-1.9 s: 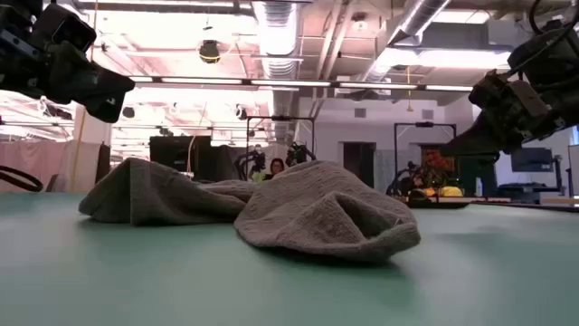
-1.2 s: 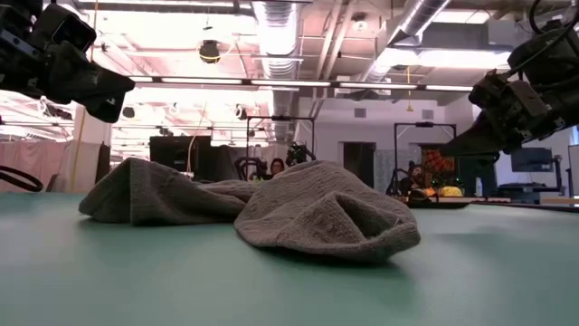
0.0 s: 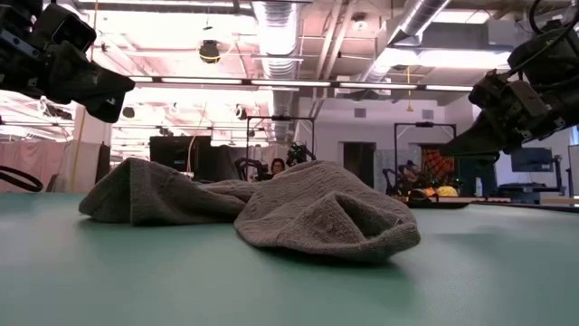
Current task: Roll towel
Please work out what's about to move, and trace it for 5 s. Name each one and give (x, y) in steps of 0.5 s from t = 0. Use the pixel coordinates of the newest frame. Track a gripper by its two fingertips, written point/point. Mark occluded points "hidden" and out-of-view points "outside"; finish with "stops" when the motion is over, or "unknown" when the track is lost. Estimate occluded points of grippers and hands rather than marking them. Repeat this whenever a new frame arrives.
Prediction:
grey towel: (262, 206) (262, 206) (262, 206) (262, 206) (262, 206) (262, 206) (262, 206) (262, 205) (238, 164) (213, 177) (194, 199)
left gripper: (115, 120)/(135, 84) (115, 120)/(135, 84) (117, 111)/(142, 62) (123, 109)/(145, 49) (137, 130)/(145, 90) (142, 169)/(148, 165) (126, 193)/(135, 191) (143, 178)/(149, 176) (179, 35)/(186, 34) outside outside
right gripper: (440, 151)/(445, 154) (440, 151)/(445, 154) (439, 150)/(445, 153) (435, 110)/(451, 137) (417, 31)/(447, 77) (385, 0)/(413, 16) outside outside (312, 0)/(328, 11) (290, 6)/(302, 21) (249, 18)/(259, 36)

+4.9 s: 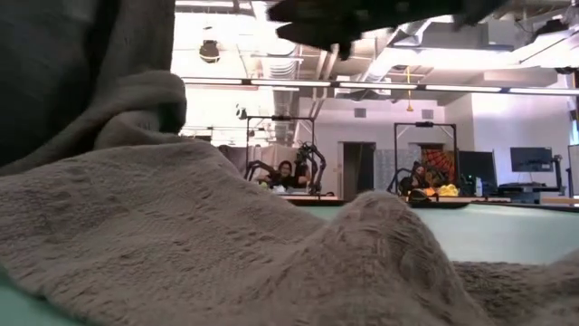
grey towel: (194, 199) (192, 201) (187, 196) (144, 121) (309, 109) (313, 149) (306, 170) (303, 169) (299, 165) (296, 161) (246, 130)
left gripper: outside outside outside outside outside outside (226, 110)/(234, 104) (221, 94)/(229, 89) (215, 75)/(221, 69) (208, 55)/(214, 50) outside
right gripper: (268, 13)/(276, 32) (172, 37)/(191, 55) (135, 40)/(144, 47) outside outside (342, 30)/(347, 32) (344, 74)/(350, 75) (336, 87)/(343, 88) (326, 89)/(334, 91) (316, 92)/(325, 94) (284, 34)/(290, 39)

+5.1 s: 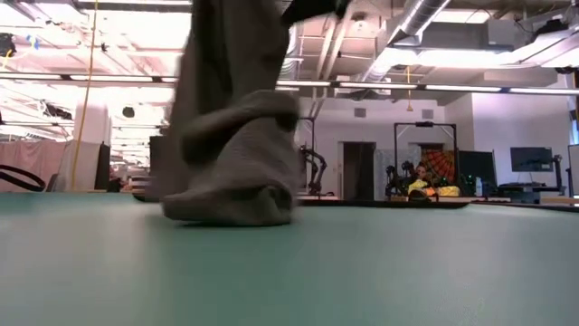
grey towel: (233, 122) (314, 88) (292, 137) (241, 152) (235, 162) (231, 167) (239, 156) (278, 125) (317, 78) (323, 99) (323, 119)
left gripper: outside outside outside (182, 6)/(189, 4) (144, 27)/(150, 23) (127, 33)/(133, 29) (143, 17)/(150, 15) (163, 0)/(169, 0) outside outside outside
right gripper: (276, 20)/(281, 25) outside (329, 15)/(337, 17) (406, 63)/(416, 61) (467, 158)/(481, 160) (497, 211)/(513, 215) (489, 182)/(500, 185) (478, 135)/(484, 135) outside outside outside

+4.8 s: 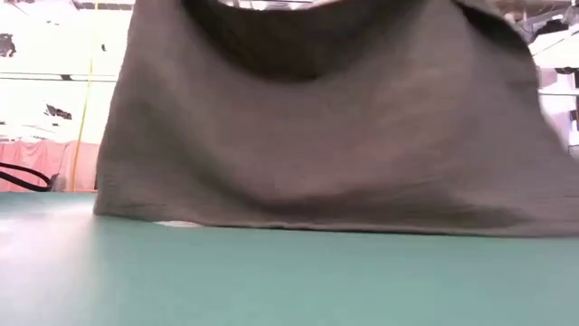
grey towel: (327, 122) (316, 115) (305, 108) (302, 111) (305, 117) (310, 110) (309, 120) (305, 150) (301, 182) (294, 191) (299, 181)
left gripper: outside outside outside outside outside outside outside (100, 91)/(106, 89) (110, 110)/(116, 109) (122, 127)/(128, 126) (139, 92)/(144, 91)
right gripper: outside outside outside outside outside outside outside (508, 83)/(516, 83) (528, 124)/(537, 124) (538, 161)/(546, 161) (500, 143)/(507, 143)

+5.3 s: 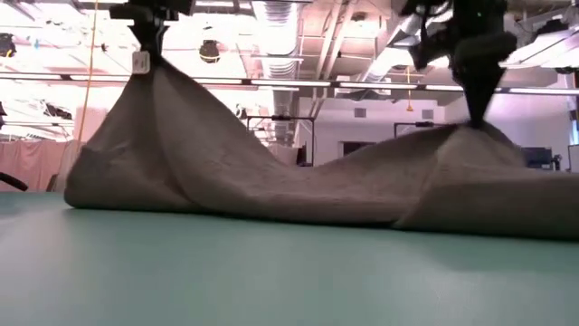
grey towel: (303, 174) (306, 148) (306, 112) (341, 139) (294, 158) (300, 174) (297, 183) (301, 191) (305, 200) (308, 205) (308, 205)
left gripper: (150, 65)/(156, 64) (175, 26)/(181, 25) outside (148, 38)/(154, 37) (122, 89)/(128, 88) (135, 102)/(140, 101) (144, 102)/(149, 101) (131, 122)/(141, 121) (117, 141)/(132, 141) (104, 170)/(124, 168) (93, 200)/(115, 195)
right gripper: (473, 126)/(479, 126) (413, 19)/(418, 22) outside outside (456, 70)/(462, 70) (471, 117)/(479, 117) (450, 115)/(457, 115) (422, 105)/(428, 106) (394, 96)/(400, 97) (369, 102)/(373, 106) (340, 141)/(344, 147)

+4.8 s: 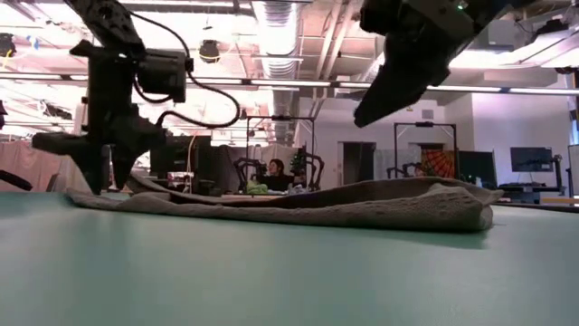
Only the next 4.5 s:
grey towel: (308, 205) (308, 205) (313, 196) (314, 165) (311, 76) (318, 98) (270, 147) (246, 184) stops
left gripper: (97, 195)/(119, 190) (88, 209)/(109, 203) (105, 190)/(118, 186) (127, 144)/(133, 143) (159, 21)/(165, 20) (165, 25)/(171, 24) (147, 96)/(152, 96) (126, 123)/(132, 123) (127, 116)/(132, 116) (127, 116)/(132, 116)
right gripper: (356, 120)/(359, 127) (318, 172)/(321, 177) (335, 165)/(341, 168) (349, 158)/(356, 160) outside outside (391, 130)/(398, 132) (382, 154)/(390, 156) (426, 139)/(434, 142) (440, 184)/(452, 188)

